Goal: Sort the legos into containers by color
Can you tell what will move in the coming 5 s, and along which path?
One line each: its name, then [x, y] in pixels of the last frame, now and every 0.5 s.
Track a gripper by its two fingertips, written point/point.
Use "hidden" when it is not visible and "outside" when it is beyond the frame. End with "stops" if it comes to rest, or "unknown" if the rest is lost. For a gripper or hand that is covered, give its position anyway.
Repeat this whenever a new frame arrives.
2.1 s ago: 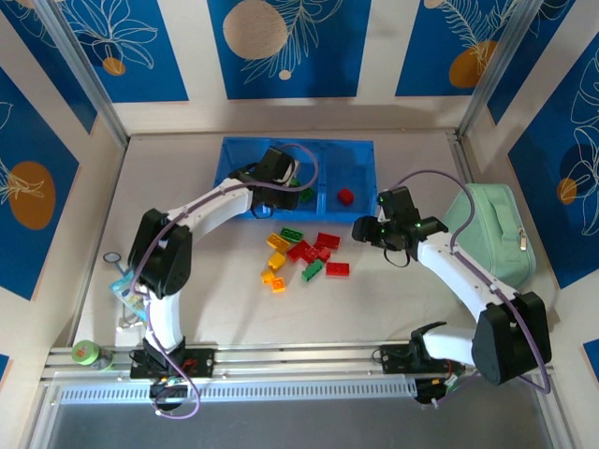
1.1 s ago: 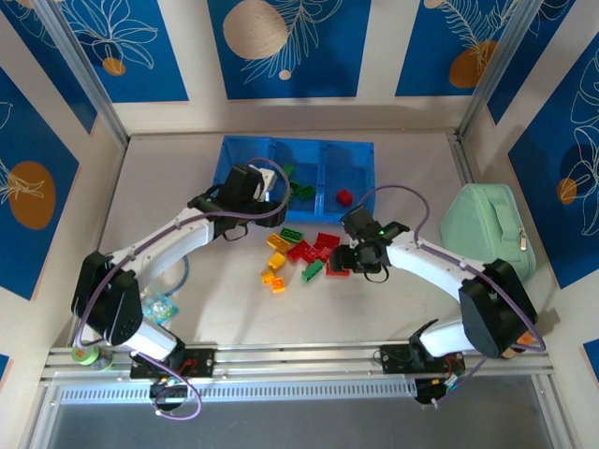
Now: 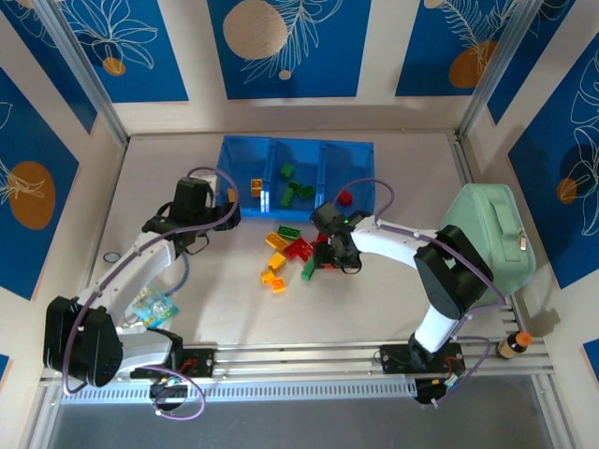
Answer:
long red brick: [334, 264] [334, 263] [335, 262] [338, 261] [345, 221] [348, 198] [347, 203] [347, 205] [349, 205] hidden hidden
robot's left gripper: [213, 213]/[234, 211] [207, 210]/[228, 207] [207, 208]/[228, 205] [203, 205]/[224, 201] [201, 203]/[221, 199] [199, 198]/[220, 193] [196, 191]/[218, 184] [207, 190]/[228, 184] [217, 199]/[238, 194] [217, 200]/[239, 196] [259, 237]/[281, 244]
robot's right gripper: [324, 264]/[347, 263] [324, 267]/[350, 266] [327, 263]/[353, 262] [329, 259]/[350, 257] [337, 223]/[357, 223] [343, 187]/[362, 188] [337, 192]/[362, 192] [337, 198]/[363, 198] [339, 201]/[364, 201] [339, 207]/[364, 207] [342, 220]/[368, 221]

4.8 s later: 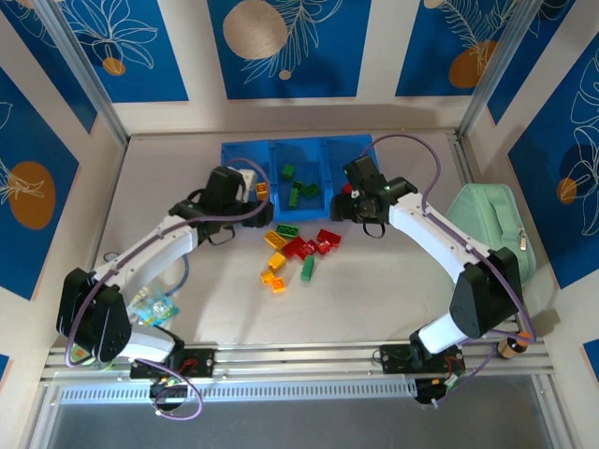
robot's left gripper: [245, 208]/[268, 211] [258, 269]/[280, 276] [258, 275]/[277, 280] [257, 271]/[272, 274] [248, 270]/[266, 272] [246, 267]/[265, 269] [246, 266]/[263, 268] [247, 268]/[263, 270] [247, 268]/[260, 269] [245, 266]/[258, 268] [245, 263]/[254, 264]
robot's right gripper: [339, 212]/[365, 213] [343, 227]/[369, 228] [340, 229]/[365, 229] [341, 232]/[365, 233] [339, 231]/[364, 232] [337, 233]/[361, 233] stops

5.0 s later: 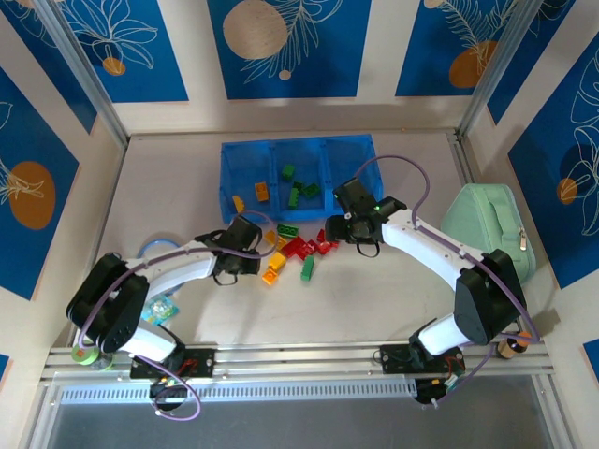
robot's left gripper: [245, 263]/[254, 264] [251, 210]/[260, 210] [245, 188]/[267, 188] [254, 240]/[277, 247] [262, 269]/[283, 277] [265, 274]/[277, 279] [266, 252]/[276, 256] [241, 196]/[252, 197] [240, 192]/[262, 193] [261, 233]/[282, 240] [272, 250]/[292, 258]
robot's right gripper: [334, 234]/[358, 234] [340, 230]/[364, 232] [346, 233]/[371, 235] [343, 233]/[367, 235] [339, 236]/[363, 237] [340, 238]/[364, 239] [342, 240]/[366, 242] [343, 239]/[367, 241] [345, 240]/[369, 243] stops

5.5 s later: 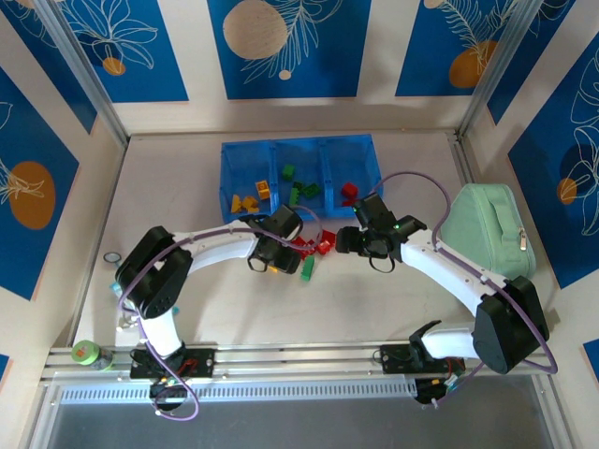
long green brick: [307, 268] [307, 268] [307, 268] [307, 268] [307, 268] [308, 269] [314, 264] [314, 238] [315, 211] [315, 195] [314, 195]
yellow brick: [276, 264] hidden hidden hidden [264, 205] stops
robot's left gripper: [273, 257]/[291, 265] [271, 259]/[282, 263] [254, 231]/[263, 232] [242, 189]/[251, 189] [243, 188]/[266, 190] [240, 223]/[262, 226] [236, 236]/[258, 239] [238, 244]/[260, 247] [240, 252]/[262, 255] [251, 250]/[273, 253] [258, 245]/[279, 248]
robot's right gripper: [344, 243]/[368, 246] [344, 243]/[367, 245] [345, 244]/[369, 247] [345, 245]/[369, 248] [338, 250]/[361, 252] [306, 264]/[328, 262] [311, 270]/[318, 269] [302, 217]/[309, 217] [293, 185]/[312, 183] [310, 206]/[331, 204] [326, 227]/[345, 227]

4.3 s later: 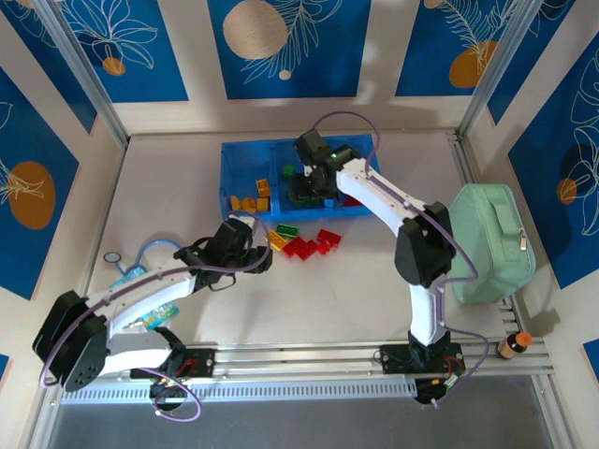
long red brick: [328, 239] [328, 239] [328, 239] [329, 238] [330, 238] [332, 237] [341, 219] [355, 191] hidden hidden [358, 192]
robot's left gripper: [244, 252]/[267, 255] [257, 246]/[279, 248] [257, 243]/[279, 245] [257, 244]/[278, 247] [256, 245]/[278, 247] [255, 244]/[276, 247] [255, 244]/[276, 247] [266, 250]/[287, 257] [295, 248]/[315, 259] [316, 244]/[334, 256] [320, 246]/[337, 258]
robot's right gripper: [299, 195]/[319, 193] [326, 219]/[346, 219] [324, 232]/[345, 232] [322, 234]/[343, 234] [324, 243]/[340, 243] [330, 243]/[337, 243] [337, 213]/[344, 213] [344, 181]/[366, 184] [348, 202]/[370, 205] [366, 210]/[388, 216] [369, 217]/[390, 223]

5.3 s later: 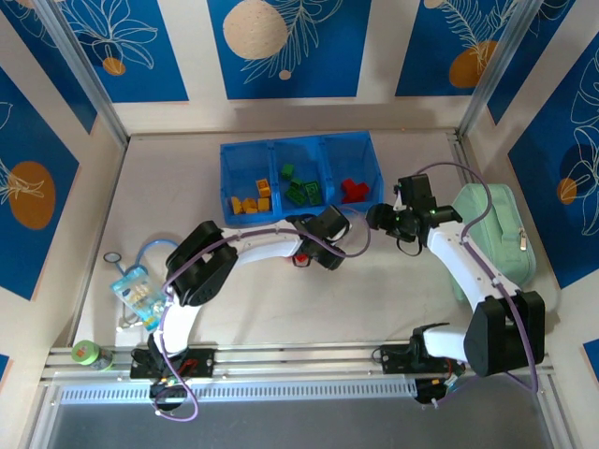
red brick: [302, 254] [302, 254] [302, 254] [302, 254] [302, 254] [302, 254] [302, 254] [302, 254] [302, 254] hidden [357, 190]
robot's left gripper: [322, 249]/[336, 260] [325, 251]/[332, 257] [343, 186]/[351, 191] [336, 170]/[353, 178] [311, 186]/[332, 196] [266, 238]/[287, 244] [252, 255]/[272, 258] [248, 258]/[268, 259] stops
robot's right gripper: [372, 220]/[393, 227] [377, 222]/[397, 230] [386, 230]/[404, 240] [385, 230]/[403, 239] [373, 234]/[391, 241] [325, 240]/[348, 238] [296, 249]/[317, 241] [295, 257]/[316, 248] [300, 255]/[307, 251] [307, 250]/[313, 247] [354, 193]/[361, 193]

